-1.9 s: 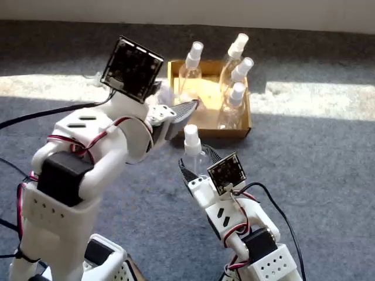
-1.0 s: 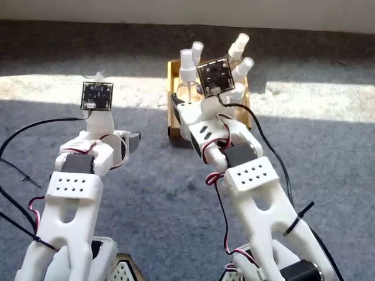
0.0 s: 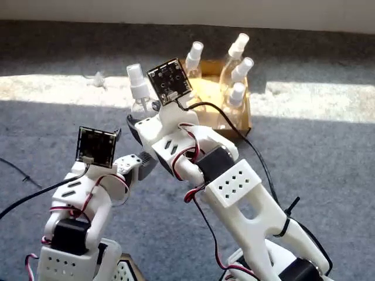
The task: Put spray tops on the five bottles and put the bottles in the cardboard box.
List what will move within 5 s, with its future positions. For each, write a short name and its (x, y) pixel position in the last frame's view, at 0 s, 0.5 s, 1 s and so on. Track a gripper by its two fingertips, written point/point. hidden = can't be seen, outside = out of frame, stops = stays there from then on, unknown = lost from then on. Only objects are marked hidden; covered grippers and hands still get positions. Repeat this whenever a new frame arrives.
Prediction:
clear spray bottle: (144, 110) (148, 115) (148, 115) (175, 66) (179, 76) (185, 89) (186, 95) (185, 98) (185, 95) stops
left gripper: (120, 130)/(157, 146) (122, 136)/(161, 151) (121, 135)/(159, 149) (111, 130)/(159, 138) (112, 131)/(159, 140) (113, 132)/(154, 139) stops
right gripper: (129, 117)/(155, 104) (131, 120)/(158, 107) (129, 119)/(158, 107) (156, 60)/(193, 53) (161, 73)/(192, 64) (168, 86)/(197, 80) (170, 94)/(198, 86) (170, 98)/(198, 90) (169, 93)/(199, 87) (170, 93)/(200, 87) (172, 93)/(202, 88)

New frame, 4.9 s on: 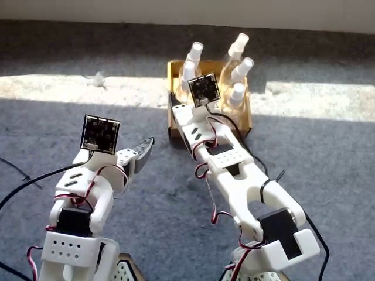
clear spray bottle: (186, 94) (187, 96) (188, 96) (189, 101) stops
left gripper: (113, 132)/(154, 139) (113, 132)/(154, 139) (113, 132)/(154, 139) (113, 132)/(154, 139) (113, 132)/(154, 139) (113, 132)/(154, 139) (111, 134)/(151, 140) (101, 144)/(141, 146) (92, 158)/(131, 158) (84, 176)/(122, 174) (78, 190)/(115, 187)
right gripper: (172, 93)/(202, 87) (172, 95)/(202, 89) (173, 95)/(203, 90) (173, 96)/(207, 90) (174, 96)/(208, 90) (173, 82)/(209, 76) (180, 60)/(216, 58) (219, 126)/(234, 125) (235, 164)/(241, 163) (235, 184)/(241, 183) (236, 200)/(241, 198)

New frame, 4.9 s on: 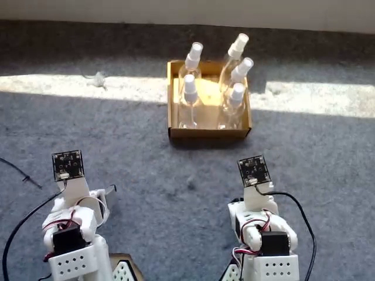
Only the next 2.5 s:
left gripper: (77, 190)/(115, 186) (79, 194)/(117, 192) (80, 196)/(118, 196) stops

